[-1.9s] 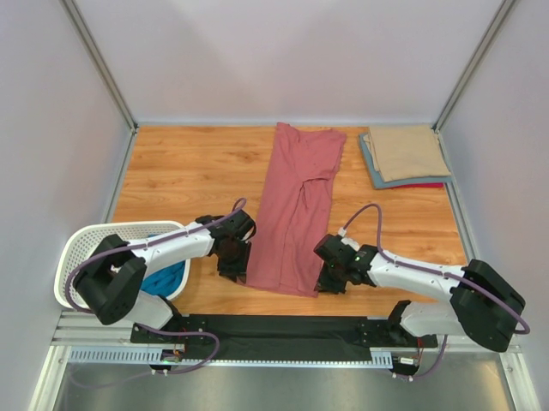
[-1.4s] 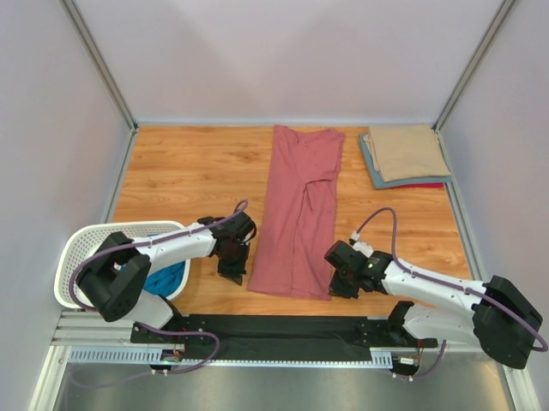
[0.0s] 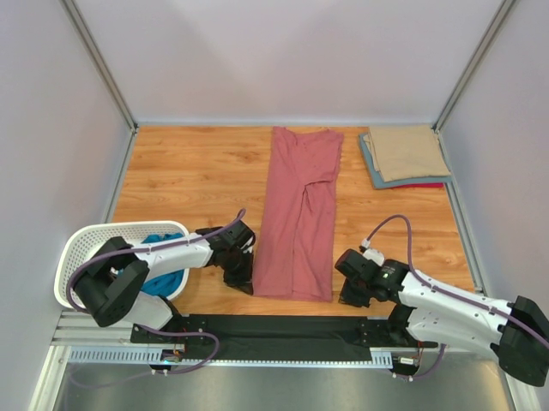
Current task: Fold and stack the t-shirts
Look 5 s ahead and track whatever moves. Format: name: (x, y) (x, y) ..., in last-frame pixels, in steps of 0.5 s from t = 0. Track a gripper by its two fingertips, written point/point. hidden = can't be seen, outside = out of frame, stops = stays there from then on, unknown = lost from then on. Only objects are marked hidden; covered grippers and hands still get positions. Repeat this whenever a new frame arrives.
dusty pink t-shirt: (301, 215) (301, 215) (301, 215) (302, 216) (303, 219) (303, 216) (304, 197) (304, 190) (304, 184) stops
robot's left gripper: (251, 293)/(252, 293) (243, 293)/(250, 293) (245, 289)/(254, 289) (251, 293)/(258, 293) (257, 295)/(257, 295) (260, 289)/(260, 289) (269, 228)/(269, 228) (274, 191)/(274, 191) (274, 186)/(274, 186) (269, 174)/(275, 170) (253, 200)/(261, 197)
robot's right gripper: (341, 301)/(342, 301) (326, 293)/(337, 297) (335, 299)/(335, 299) (337, 299)/(337, 299) (342, 300)/(342, 300) (340, 285)/(340, 285) (341, 228)/(341, 228) (335, 194)/(335, 194) (338, 188)/(338, 188) (336, 172)/(342, 174) (336, 198)/(348, 202)

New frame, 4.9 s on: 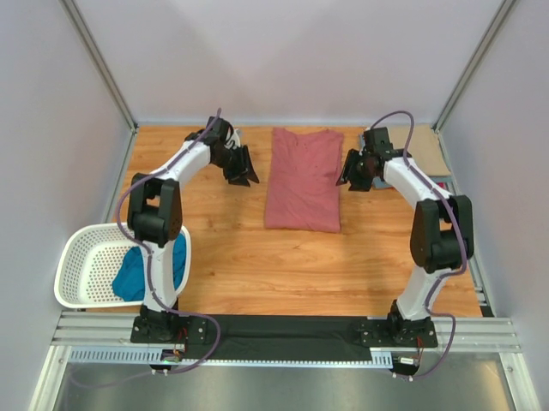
dusty pink t-shirt: (305, 181) (305, 181) (305, 181) (304, 184) (301, 199) (296, 214) stops
robot's left gripper: (251, 185)/(259, 182) (259, 224)/(266, 222) (265, 220)/(272, 218) (266, 224)/(266, 224) (259, 247)/(259, 247) (244, 258)/(247, 258) (255, 223)/(259, 223) (262, 205)/(266, 205) (244, 211)/(253, 209) (240, 262)/(250, 259) (243, 266)/(252, 262)
robot's right gripper: (338, 185)/(349, 189) (333, 228)/(344, 233) (328, 223)/(335, 226) (334, 228)/(334, 228) (337, 249)/(337, 249) (342, 260)/(348, 263) (323, 217)/(327, 219) (327, 211)/(331, 212) (331, 223)/(345, 229) (324, 266)/(337, 273) (320, 270)/(332, 279)

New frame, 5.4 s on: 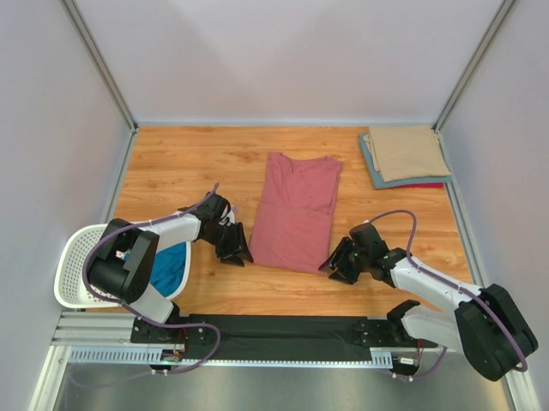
dusty pink t-shirt: (296, 214) (296, 217) (295, 223) (296, 216) (297, 205) (296, 195) (293, 187) (293, 187) (293, 187) (290, 192) (287, 196)
robot's left gripper: (244, 264)/(252, 261) (250, 262)/(250, 262) (250, 273)/(250, 273) (250, 254)/(250, 254) (255, 201)/(255, 201) (262, 164)/(262, 164) (266, 149)/(269, 148) (250, 162)/(261, 158) (258, 191)/(266, 189) (257, 206)/(261, 205) (246, 205)/(256, 203)
robot's right gripper: (320, 269)/(329, 276) (327, 274)/(327, 274) (335, 278)/(335, 278) (338, 260)/(338, 260) (342, 207)/(342, 207) (339, 170)/(339, 170) (334, 163)/(334, 163) (330, 167)/(343, 175) (326, 193)/(334, 197) (329, 213)/(332, 215) (326, 213)/(335, 217)

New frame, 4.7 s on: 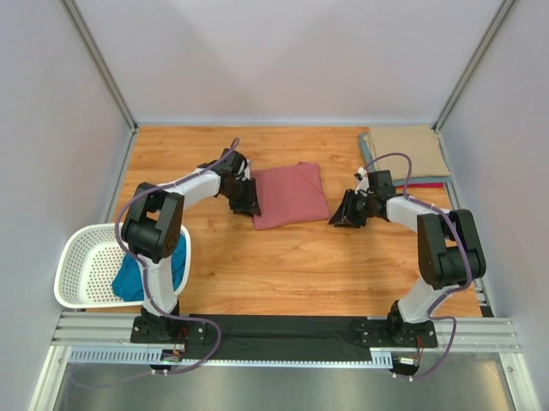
dusty pink t-shirt: (287, 196) (287, 196) (285, 196) (284, 196) (284, 196) (285, 193) (287, 191) (287, 192) (285, 201) (279, 212) (275, 218)
robot's left gripper: (253, 215)/(260, 214) (256, 174)/(266, 172) (250, 170)/(258, 167) (250, 168)/(258, 165) (252, 174)/(260, 171) (248, 174)/(256, 171) (243, 174)/(253, 171) (247, 216)/(258, 214) (256, 221)/(256, 221) (232, 236)/(235, 235) (235, 226)/(243, 225)
robot's right gripper: (330, 222)/(334, 224) (322, 203)/(332, 206) (316, 219)/(323, 221) (321, 172)/(330, 174) (312, 171)/(319, 172) (318, 162)/(318, 162) (317, 162)/(324, 164) (319, 197)/(326, 200) (321, 216)/(321, 216) (319, 247)/(324, 249) (311, 210)/(319, 212)

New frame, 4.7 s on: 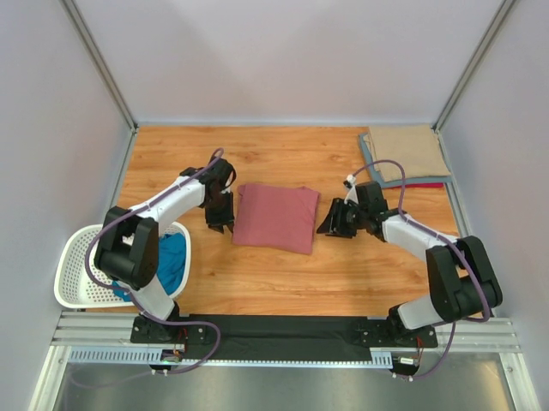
robot's left gripper: (225, 232)/(232, 231) (237, 235)/(244, 234) (236, 238)/(243, 237) (234, 236)/(241, 236) (274, 231)/(280, 232) (308, 243)/(313, 245) (312, 240)/(316, 241) (307, 239)/(314, 242) (258, 198)/(267, 199) (234, 222)/(242, 223) (234, 222)/(242, 223)
robot's right gripper: (317, 231)/(325, 233) (313, 206)/(321, 208) (319, 199)/(319, 199) (317, 198)/(321, 199) (313, 193)/(320, 195) (312, 194)/(314, 194) (312, 188)/(312, 188) (313, 184)/(321, 188) (306, 208)/(321, 214) (299, 211)/(311, 215) (297, 212)/(302, 214)

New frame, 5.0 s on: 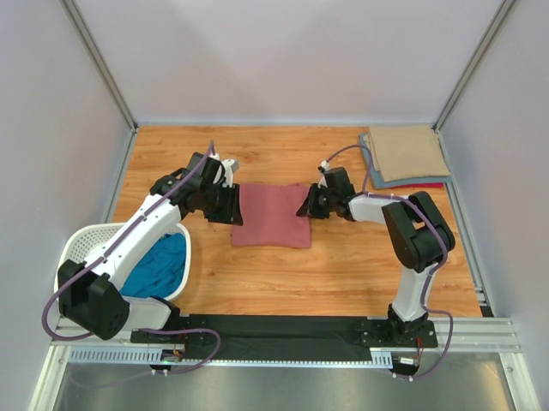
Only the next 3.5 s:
dusty pink t-shirt: (272, 215) (301, 199) (341, 178) (391, 145) (405, 149) stops
robot's left gripper: (234, 222)/(242, 223) (231, 223)/(239, 223) (234, 227)/(241, 228) (235, 231)/(243, 232) (237, 237)/(245, 238) (239, 217)/(247, 219) (235, 183)/(251, 190) (224, 218)/(244, 228)
robot's right gripper: (298, 214)/(300, 214) (321, 187)/(321, 187) (364, 161)/(364, 161) (406, 124)/(406, 124) (427, 148)/(443, 150) (421, 122)/(449, 128) (364, 173)/(392, 184) (362, 207)/(387, 215)

